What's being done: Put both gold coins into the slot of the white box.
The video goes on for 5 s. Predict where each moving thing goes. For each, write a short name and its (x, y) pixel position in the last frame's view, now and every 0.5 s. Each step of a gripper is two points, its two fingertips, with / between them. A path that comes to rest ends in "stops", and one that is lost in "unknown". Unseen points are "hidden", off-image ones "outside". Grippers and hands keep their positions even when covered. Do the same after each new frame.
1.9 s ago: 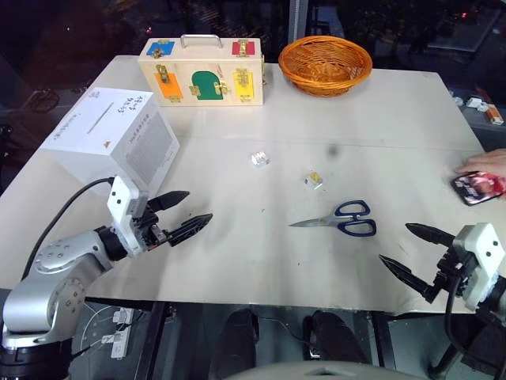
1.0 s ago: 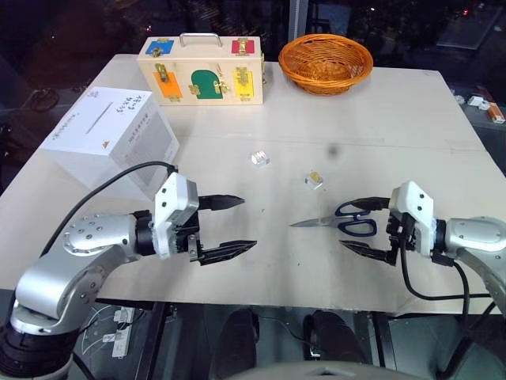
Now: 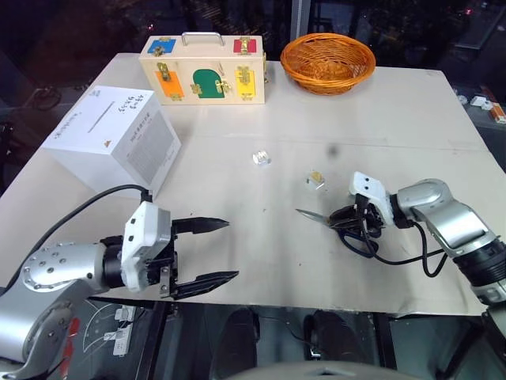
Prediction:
blue-handled scissors: (345, 230) (379, 241) (433, 222) (432, 221) hidden hidden hidden (432, 221) stops
gold coin: (315, 177) (315, 177) (315, 177) (315, 177) (315, 177) (315, 177) (315, 177) (311, 161) (297, 150) (283, 153) (280, 154)
left gripper: (230, 223)/(239, 272) (235, 214)/(247, 261) (247, 208)/(257, 254) (237, 198)/(253, 237) (230, 194)/(247, 230) (229, 193)/(248, 230) (230, 194)/(250, 231) (228, 177)/(249, 209) (249, 152)/(259, 167) (271, 149)/(273, 155) (275, 154)/(278, 158)
right gripper: (329, 217)/(330, 225) (366, 227)/(364, 233) (424, 205)/(419, 211) (381, 159)/(359, 179) (323, 169)/(315, 177) (315, 169)/(311, 174) (314, 171)/(311, 175) (312, 157)/(309, 160) (299, 145)/(296, 149) (287, 146)/(283, 152) (283, 146)/(279, 154)

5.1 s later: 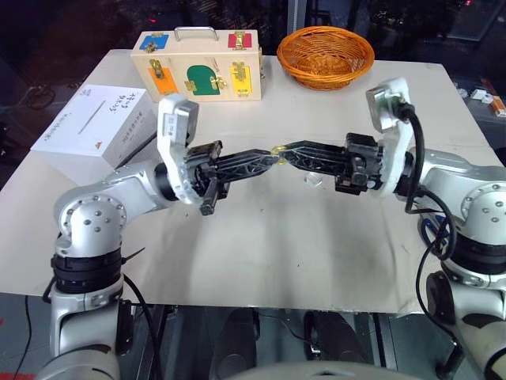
gold coin: (279, 154) (270, 150) (108, 85) (75, 89) (80, 113) (83, 113) (83, 112) (82, 112) hidden hidden hidden
left gripper: (276, 155)/(279, 158) (267, 152)/(270, 155) (107, 89)/(109, 92) (74, 90)/(77, 93) (81, 114)/(83, 117) (86, 116)/(88, 119) (87, 115)/(89, 118) (86, 115)/(89, 118) (90, 117)/(92, 120) (161, 135)/(170, 143) (172, 166)/(184, 177)
right gripper: (282, 146)/(278, 154) (279, 142)/(270, 166) (274, 118)/(264, 172) (259, 94)/(245, 151) (264, 98)/(247, 153) (265, 101)/(247, 154) (265, 103)/(249, 156) (266, 105)/(250, 158) (266, 107)/(249, 160) (265, 137)/(246, 161) (260, 145)/(243, 160)

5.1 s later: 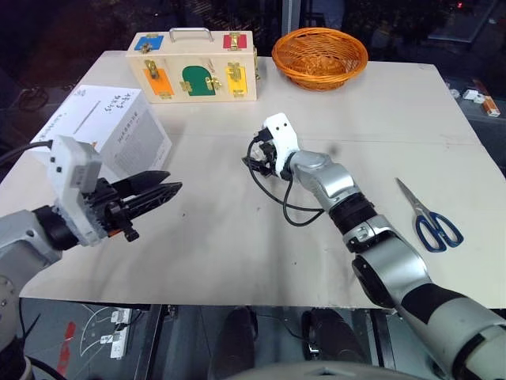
gold coin: (259, 156) (257, 155) (252, 146) (246, 129) (244, 136) (244, 142) (247, 143) (238, 142) (168, 101) (127, 106) (86, 111)
left gripper: (170, 173)/(183, 184) (166, 172)/(179, 183) (166, 169)/(178, 178) (179, 153)/(190, 161) (231, 134)/(237, 141) (237, 138)/(244, 145) (241, 141)/(243, 144) (231, 140)/(233, 143) (160, 101)/(162, 104) (122, 105)/(124, 108) (84, 108)/(85, 112)
right gripper: (259, 146)/(242, 159) (258, 149)/(252, 155) (254, 144)/(252, 147) (249, 129)/(246, 133) (252, 133)/(246, 139) (252, 139)/(246, 146) (255, 141)/(248, 148) (257, 141)/(250, 153) (277, 122)/(267, 156) (275, 114)/(264, 155) (273, 106)/(260, 155)

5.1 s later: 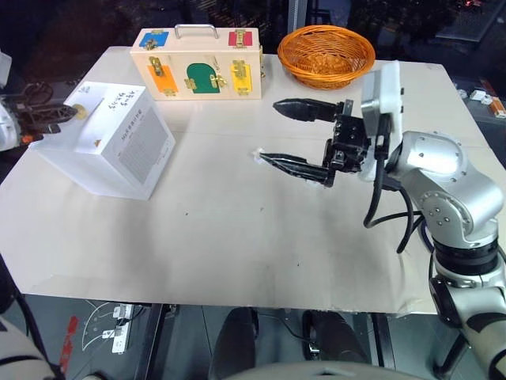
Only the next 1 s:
left gripper: (76, 109)/(77, 112) (97, 85)/(100, 89) (122, 54)/(127, 59)
right gripper: (273, 104)/(259, 154) (284, 109)/(268, 155) (297, 116)/(281, 157)

